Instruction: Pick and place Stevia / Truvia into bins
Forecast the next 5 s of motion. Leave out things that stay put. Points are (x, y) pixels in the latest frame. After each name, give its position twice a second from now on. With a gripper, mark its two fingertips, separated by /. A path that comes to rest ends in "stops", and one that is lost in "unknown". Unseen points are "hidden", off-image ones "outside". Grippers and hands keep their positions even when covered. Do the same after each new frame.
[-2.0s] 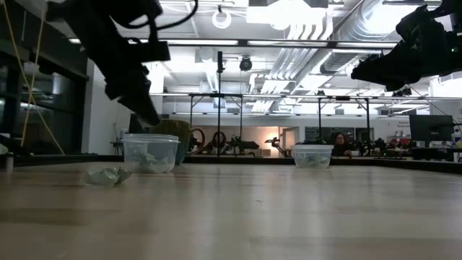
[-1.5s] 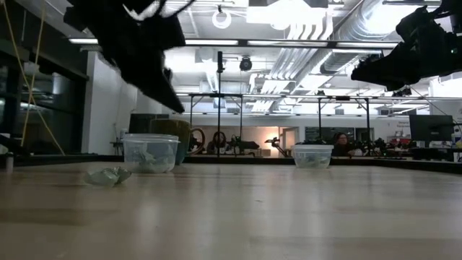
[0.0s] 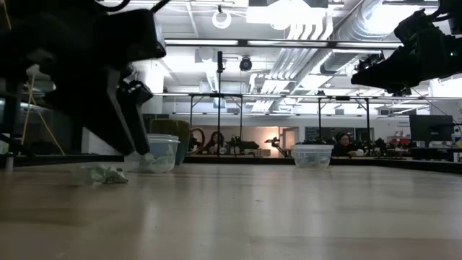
crumpled green-white sweetener packet: (104, 174) (103, 174) (103, 174) (104, 174) (109, 169) (132, 145) (156, 122) (150, 149) (149, 157) stops
robot's left gripper: (144, 150)/(127, 150) (116, 165)/(104, 165) (117, 167)/(103, 163) (123, 157)/(105, 158) (113, 180)/(93, 190) (116, 174)/(107, 178) (156, 117)/(156, 117) (160, 131)/(158, 134) (166, 87)/(164, 83) (124, 50)/(123, 49) (117, 67)/(115, 65)
robot's right gripper: (353, 78)/(351, 81) (353, 79)/(352, 81) (353, 79)/(352, 81) (353, 79)/(352, 81) (354, 80)/(352, 82) (354, 81)/(352, 83) (354, 81)/(352, 83) (354, 82)/(352, 84) (353, 82)/(352, 84) (352, 77)/(351, 79) (360, 60)/(358, 64)

